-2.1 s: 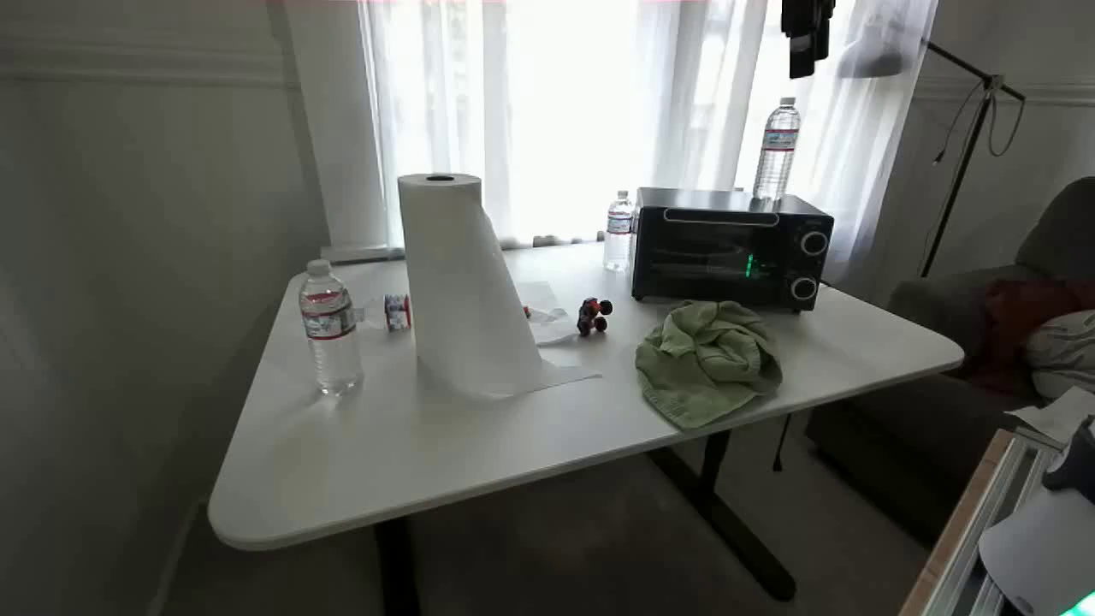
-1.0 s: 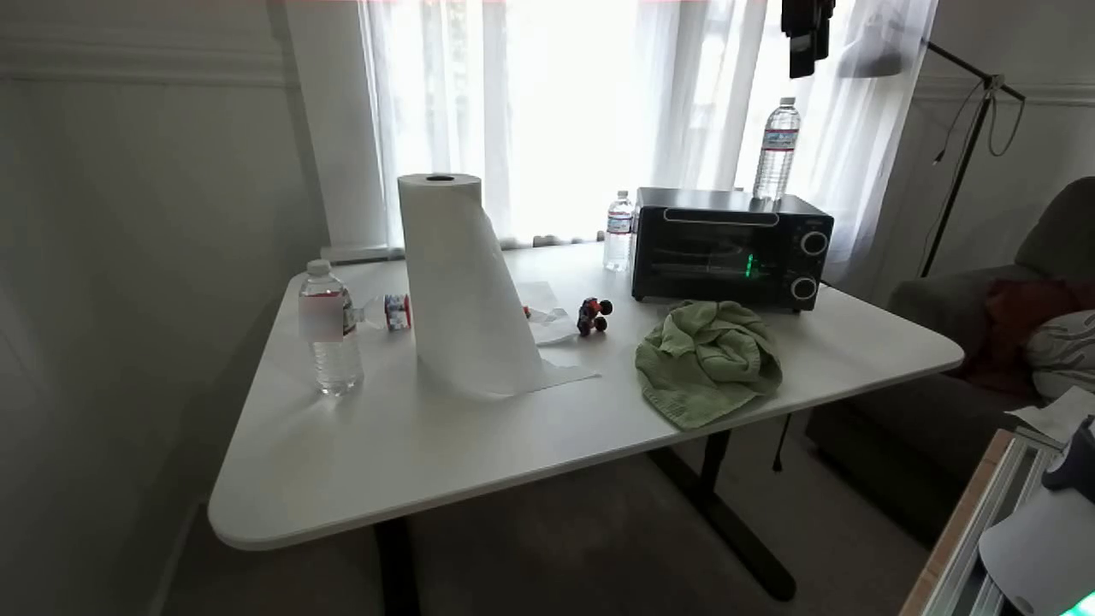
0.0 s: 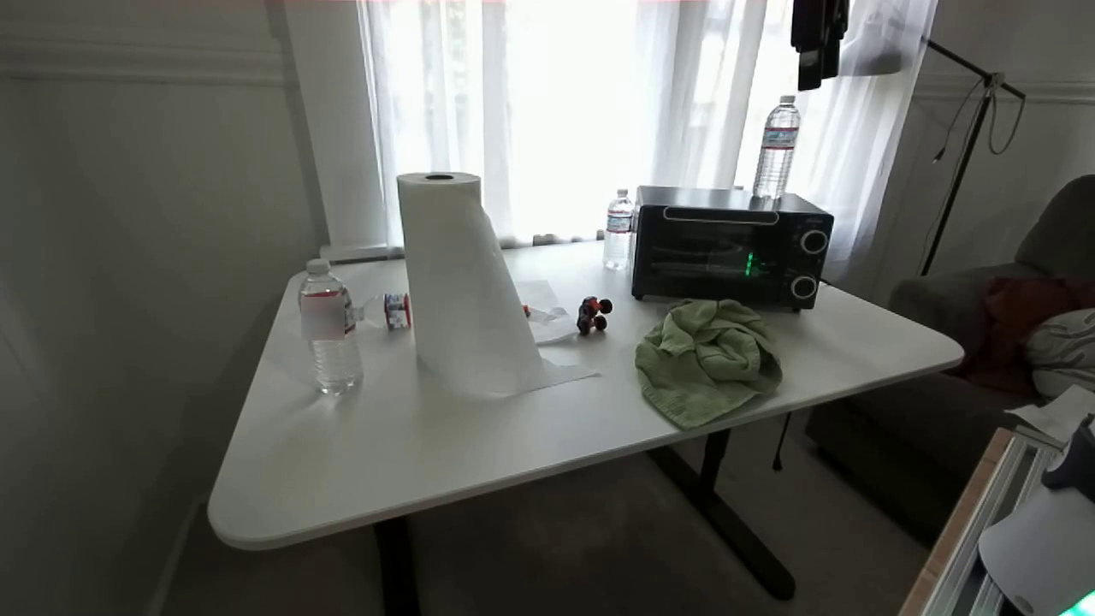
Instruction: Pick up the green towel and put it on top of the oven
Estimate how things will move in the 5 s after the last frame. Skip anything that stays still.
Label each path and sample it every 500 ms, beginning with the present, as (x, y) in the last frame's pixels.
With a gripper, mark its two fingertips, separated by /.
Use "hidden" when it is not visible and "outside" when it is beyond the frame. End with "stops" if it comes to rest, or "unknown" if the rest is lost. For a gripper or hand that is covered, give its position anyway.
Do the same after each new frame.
gripper: (827, 80)/(810, 92) (836, 148)/(821, 151) (798, 176)/(779, 173) (793, 184)/(772, 182) (792, 242)/(749, 244) (759, 271)/(706, 271) (753, 275)/(700, 274) (747, 290)/(694, 290) (732, 305)/(681, 303) (714, 312)/(683, 310) (704, 310)/(700, 310)

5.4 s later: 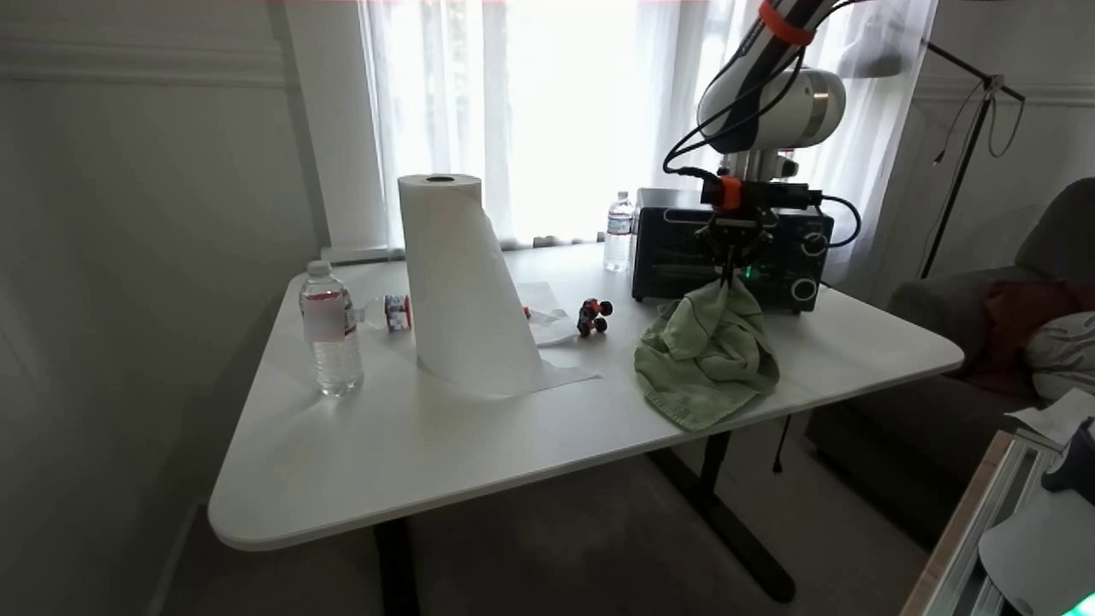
green towel: (707, 356) (714, 335) (719, 325) (761, 249) (804, 173) (790, 140) (775, 108) (751, 77) (705, 68) (702, 108) (694, 140)
gripper: (726, 286)/(724, 285) (751, 236)/(748, 235) (765, 215)/(763, 214) (777, 155)/(775, 154) (813, 18)/(811, 17) (809, 31)/(807, 29) outside outside outside outside (714, 19)/(713, 17)

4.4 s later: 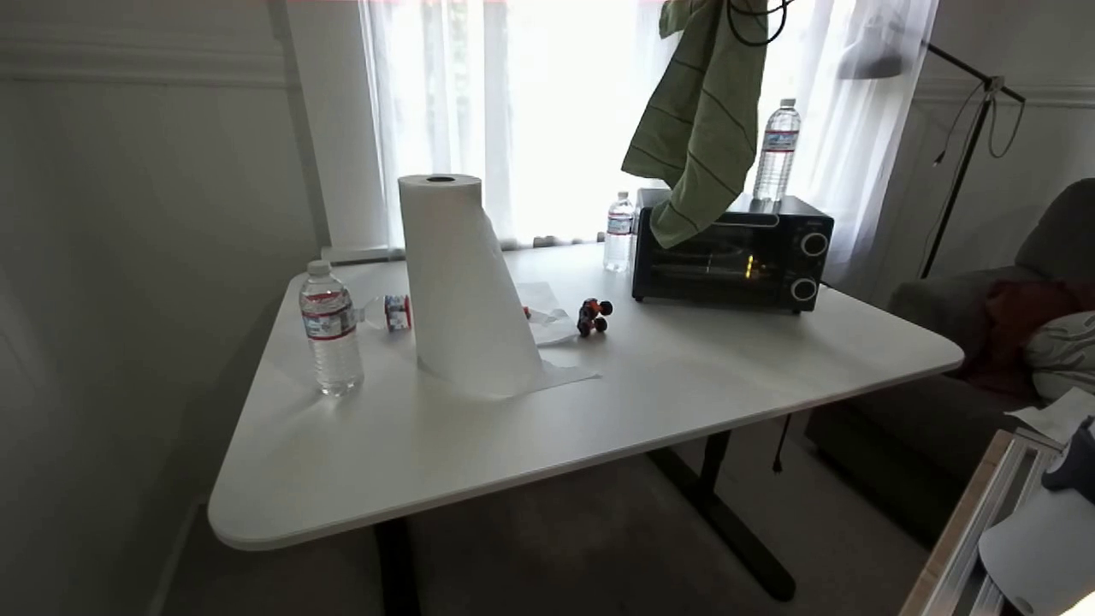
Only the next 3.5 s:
green towel: (703, 101) (696, 134) (686, 164) (688, 172) (690, 181) stops
gripper: outside (719, 5)/(719, 3) (706, 71)/(705, 69) (717, 136)/(716, 135) (732, 176)/(731, 175) (747, 180)/(739, 176) (772, 117)/(737, 106) (825, 75)/(771, 65)

